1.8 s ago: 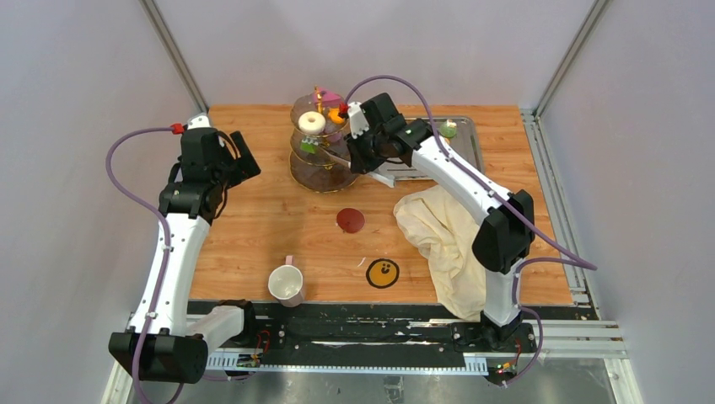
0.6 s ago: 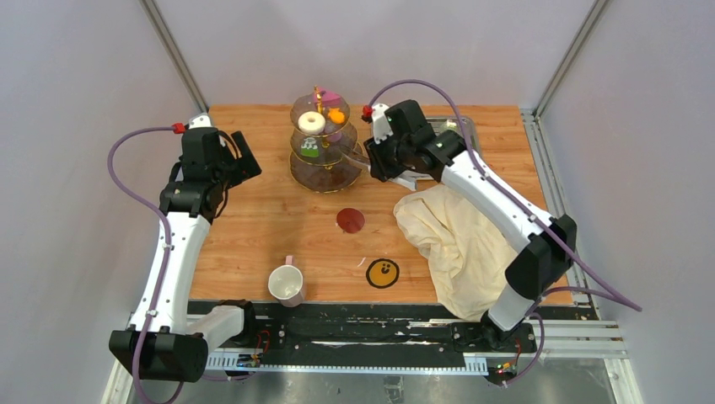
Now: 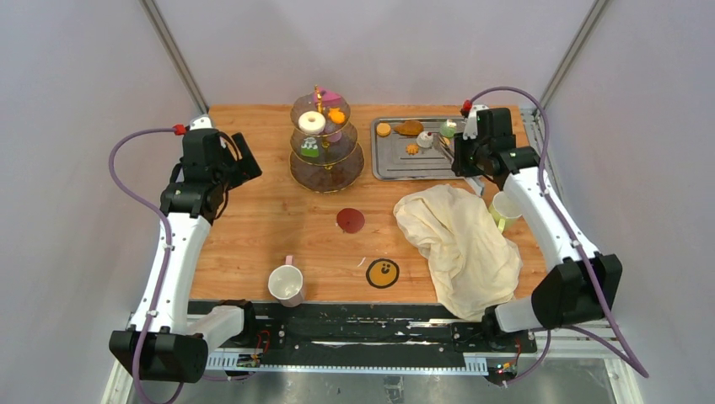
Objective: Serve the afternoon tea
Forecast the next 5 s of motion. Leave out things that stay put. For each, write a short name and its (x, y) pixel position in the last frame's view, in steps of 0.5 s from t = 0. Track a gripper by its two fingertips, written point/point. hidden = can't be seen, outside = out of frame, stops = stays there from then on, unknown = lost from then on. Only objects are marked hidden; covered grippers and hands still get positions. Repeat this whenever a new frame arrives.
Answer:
metal serving tongs: (456, 163) (455, 164) (448, 155) (443, 153) (440, 152) (439, 155) (426, 157) (389, 161) (369, 164) stops
white cupcake: (425, 140) (425, 140) (425, 140) (425, 140) (424, 140) (421, 141) (401, 138) (355, 140) (334, 148) (330, 151) (330, 153)
robot's right gripper: (454, 168)/(461, 167) (452, 169)/(461, 169) (445, 162)/(457, 161) (440, 157)/(452, 157) (436, 152)/(448, 151) (437, 156)/(447, 156) (429, 162)/(439, 160) (386, 167)/(395, 162) (365, 166)/(373, 161) (364, 169)/(372, 164) (365, 165)/(376, 159)

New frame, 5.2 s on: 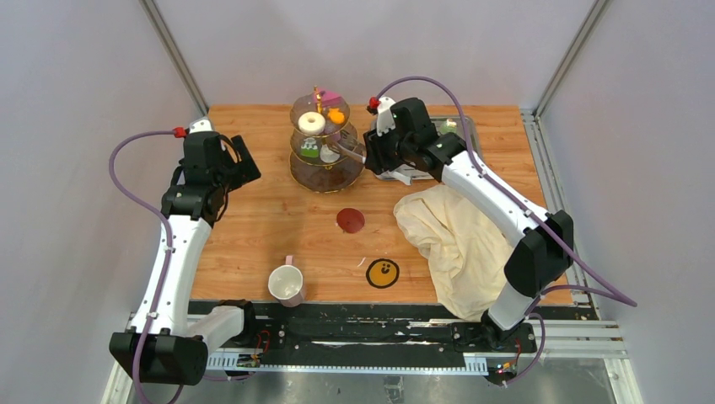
metal serving tongs: (370, 160) (404, 156) (445, 152) (467, 144) (462, 138) (459, 142) (463, 142) (460, 143) (437, 144) (409, 146) (382, 149)
light green cupcake: (448, 128) (448, 128) (448, 128) (448, 128) (448, 128) (448, 128) (451, 129) (441, 127) (409, 126) (379, 132) (348, 139)
robot's right gripper: (366, 165)/(376, 159) (402, 169)/(411, 165) (464, 162)/(476, 163) (465, 144)/(477, 145) (458, 139)/(469, 141) (456, 143)/(468, 144) (460, 146)/(467, 146) (471, 141)/(479, 141) (412, 152)/(420, 149) (380, 153)/(387, 149) (374, 154)/(380, 150)

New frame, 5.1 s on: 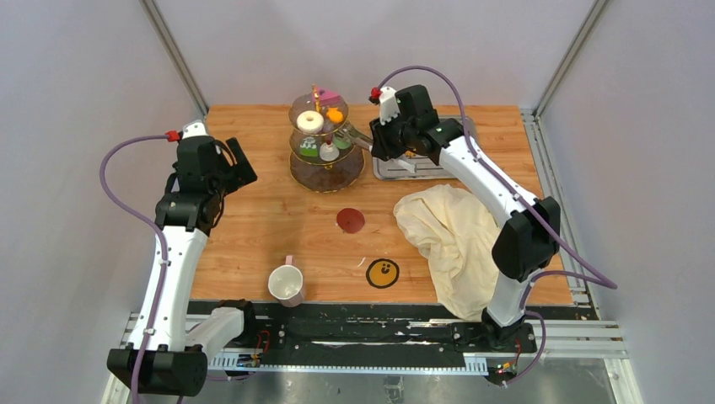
metal serving tongs: (377, 150) (372, 151) (373, 150) (373, 150) (372, 151) (372, 149) (375, 147) (379, 147) (406, 155) (445, 168) (445, 169)
robot's right gripper: (373, 153)/(379, 149) (369, 156)/(375, 152) (372, 154)/(378, 149) (371, 155)/(377, 150) (368, 158)/(374, 154) (366, 156)/(375, 150) (366, 153)/(377, 145) (371, 152)/(383, 144) (385, 155)/(389, 152) (446, 166)/(453, 165) (440, 174)/(449, 173)

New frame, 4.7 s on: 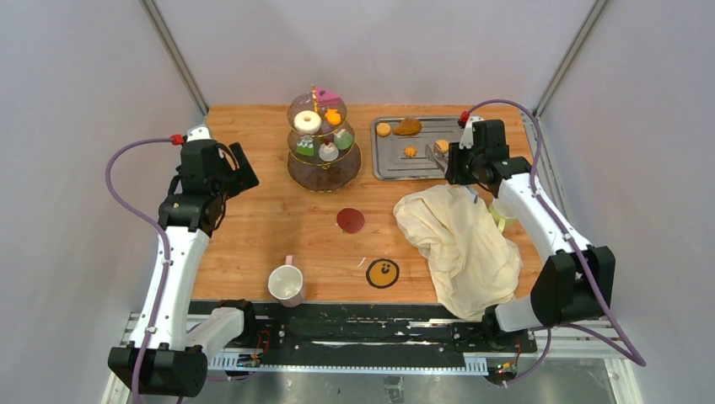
metal serving tongs: (451, 171) (440, 168) (429, 164) (425, 163) (429, 159) (429, 158) (411, 162) (386, 166) (369, 168) (362, 167) (374, 166)
small orange swirl cookie: (410, 152) (410, 152) (410, 151) (413, 149) (417, 142) (418, 140) (396, 144) (369, 151) hidden hidden hidden
robot's right gripper: (447, 176)/(456, 175) (436, 171)/(445, 171) (427, 167)/(438, 166) (423, 167)/(433, 166) (426, 162)/(436, 161) (426, 159)/(436, 157) (406, 162)/(415, 160) (378, 170)/(387, 168) (362, 169)/(370, 167) (352, 167)/(362, 164) (365, 167)/(369, 165)

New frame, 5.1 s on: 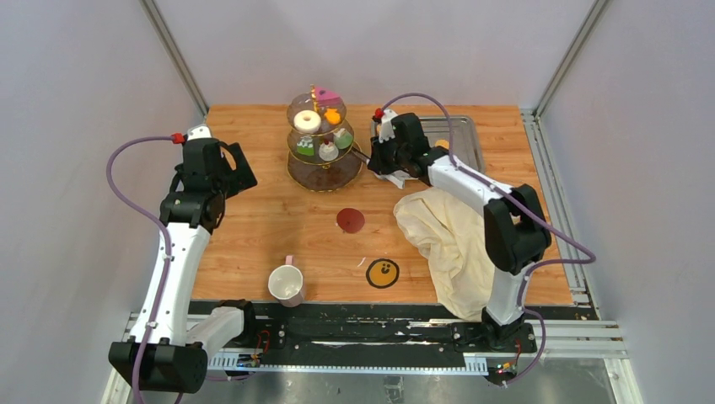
metal serving tongs: (377, 166) (408, 148) (417, 138) (422, 139) (427, 142) (412, 142) (415, 148) (425, 156) (418, 146) (426, 157) (423, 154)
brown croissant: hidden (404, 128) (403, 129) (404, 130) (406, 131) (406, 130) (409, 131) (413, 132) (412, 132) (418, 133) (421, 133)
robot's right gripper: (369, 166)/(373, 164) (421, 149)/(425, 149) (417, 138)/(421, 138) (421, 158)/(425, 157) (423, 145)/(427, 145) (407, 146)/(411, 146) (414, 154)/(418, 155) (424, 164)/(428, 164) (411, 152)/(415, 153) (424, 164)/(428, 164) (422, 158)/(426, 158)

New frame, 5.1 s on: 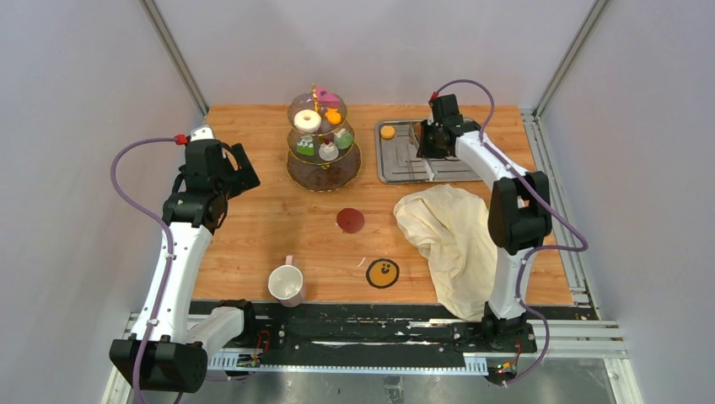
metal serving tongs: (422, 153) (433, 163) (434, 162) (434, 161) (433, 159) (434, 159) (436, 159) (431, 169) (408, 184) (367, 192) (350, 189)
brown croissant: (421, 133) (425, 132) (425, 133) (425, 133) (427, 129) (427, 130) (427, 132) (413, 140) (378, 155) (327, 169) (311, 168)
robot's right gripper: (419, 156)/(423, 156) (429, 167)/(434, 168) (431, 168)/(439, 169) (429, 168)/(439, 169) (429, 164)/(440, 165) (432, 165)/(443, 165) (434, 162)/(437, 162) (440, 171)/(443, 171) (405, 197)/(409, 196) (367, 197)/(370, 195) (350, 196)/(353, 195)

